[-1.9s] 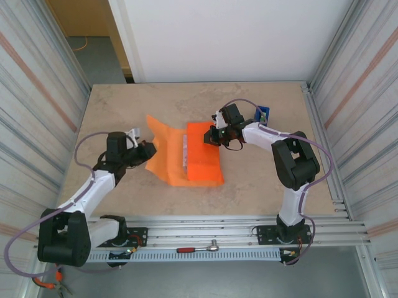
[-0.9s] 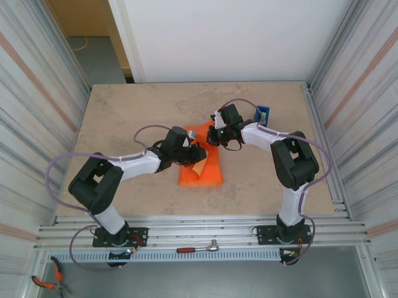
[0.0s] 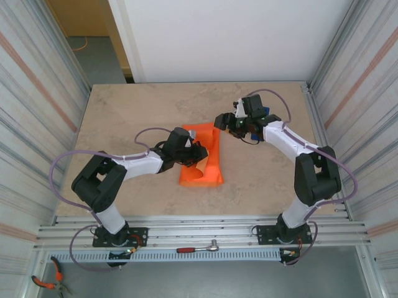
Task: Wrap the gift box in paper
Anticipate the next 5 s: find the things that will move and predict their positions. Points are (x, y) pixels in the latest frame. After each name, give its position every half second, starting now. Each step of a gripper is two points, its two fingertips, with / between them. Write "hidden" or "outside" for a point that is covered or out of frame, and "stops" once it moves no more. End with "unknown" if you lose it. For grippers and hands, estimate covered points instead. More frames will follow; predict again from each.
robot's left gripper: (208, 154)/(208, 154) (208, 154)/(208, 154) (207, 154)/(212, 152) (194, 141)/(201, 137) (176, 147)/(186, 143) (183, 154)/(194, 152) stops
robot's right gripper: (215, 125)/(224, 130) (207, 138)/(220, 144) (208, 143)/(217, 147) (210, 144)/(216, 147) (210, 144)/(216, 147) (210, 144)/(216, 147) (210, 143)/(217, 147) (219, 134)/(229, 141) (261, 119)/(267, 128) (267, 121)/(269, 126) (262, 122)/(264, 127)

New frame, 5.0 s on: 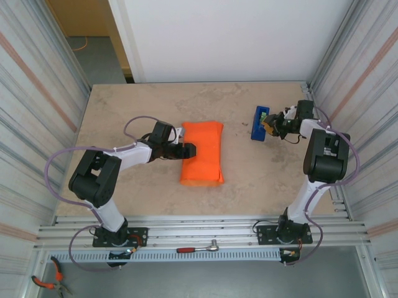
piece of clear tape: (261, 126) (261, 126) (261, 126) (261, 126) (261, 125) (261, 127) (260, 131) (259, 135) (258, 137) (256, 138) (253, 139)
robot's right gripper: (262, 122)/(264, 127) (261, 123)/(263, 127) (262, 123)/(263, 125) (262, 124)/(262, 124) (262, 122)/(262, 122) (262, 123)/(262, 123) (262, 127)/(262, 128) (261, 131)/(261, 131) (260, 135)/(260, 135) (259, 135)/(259, 135) (254, 139)/(254, 140)

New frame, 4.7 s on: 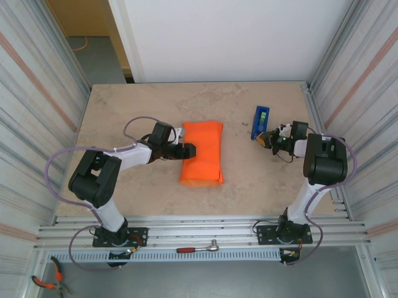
piece of clear tape: (256, 139) (251, 139) (225, 135) (216, 142) (217, 148) stops
robot's right gripper: (257, 137)/(257, 137) (252, 136)/(252, 136) (226, 134)/(226, 134) (215, 143)/(215, 143) (217, 147)/(217, 147) (217, 147)/(218, 147) (215, 145)/(219, 147) (215, 145)/(221, 146) (221, 143)/(224, 144) (219, 148)/(219, 148) (219, 149)/(219, 149)

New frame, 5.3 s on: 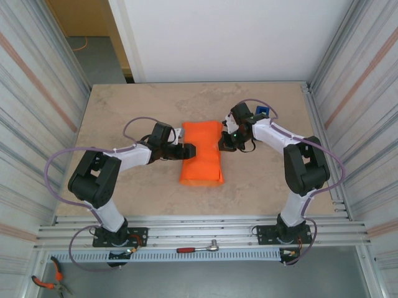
robot's left gripper: (185, 154)/(195, 153) (185, 154)/(195, 153) (185, 154)/(195, 153) (185, 154)/(195, 153) (184, 154)/(196, 153) (179, 147)/(190, 144) (170, 143)/(183, 139) (165, 140)/(177, 133) (184, 132)/(193, 126) (186, 130)/(197, 125) (173, 135)/(186, 130)
robot's right gripper: (219, 149)/(220, 149) (221, 151)/(221, 151) (221, 151)/(221, 151) (220, 155)/(221, 155) (223, 157)/(223, 157) (222, 146)/(231, 150) (215, 144)/(226, 148) (215, 137)/(229, 143) (213, 128)/(224, 135) (210, 122)/(222, 133) (225, 130)/(241, 143)

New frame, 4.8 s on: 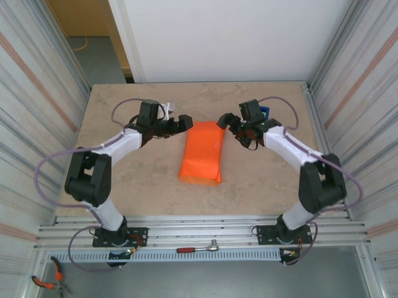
robot's left gripper: (180, 129)/(193, 124) (173, 145)/(185, 139) (181, 148)/(193, 143) (183, 151)/(197, 147) (165, 143)/(177, 137) (175, 165)/(185, 162) (179, 165)/(189, 162) (181, 166)/(193, 164) (173, 163)/(189, 163) (172, 167)/(189, 169) (170, 169)/(188, 172)
robot's right gripper: (221, 124)/(237, 137) (229, 144)/(236, 151) (227, 144)/(230, 146) (221, 140)/(225, 143) (220, 141)/(233, 148) (222, 160)/(234, 164) (225, 166)/(234, 169) (223, 165)/(232, 168) (220, 160)/(237, 165) (215, 166)/(231, 170) (216, 160)/(225, 163)

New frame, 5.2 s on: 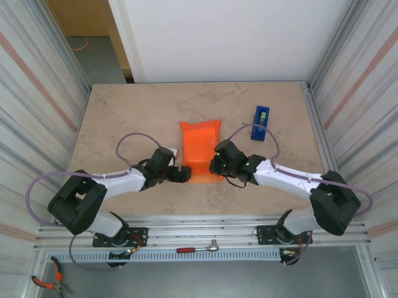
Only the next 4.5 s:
robot's left gripper: (170, 169)/(188, 172) (169, 165)/(188, 168) (173, 160)/(184, 162) (176, 169)/(187, 171) (178, 169)/(187, 170) (179, 168)/(187, 170) (179, 169)/(188, 171) (182, 169)/(189, 171) (183, 170)/(190, 172) (185, 169)/(192, 172)
robot's right gripper: (212, 165)/(214, 166) (208, 167)/(209, 168) (208, 167)/(208, 167) (207, 167)/(207, 167) (207, 158)/(216, 161) (218, 162)/(231, 166) (216, 167)/(228, 170) (218, 168)/(221, 169) (217, 170)/(217, 170) (216, 170)/(218, 170)

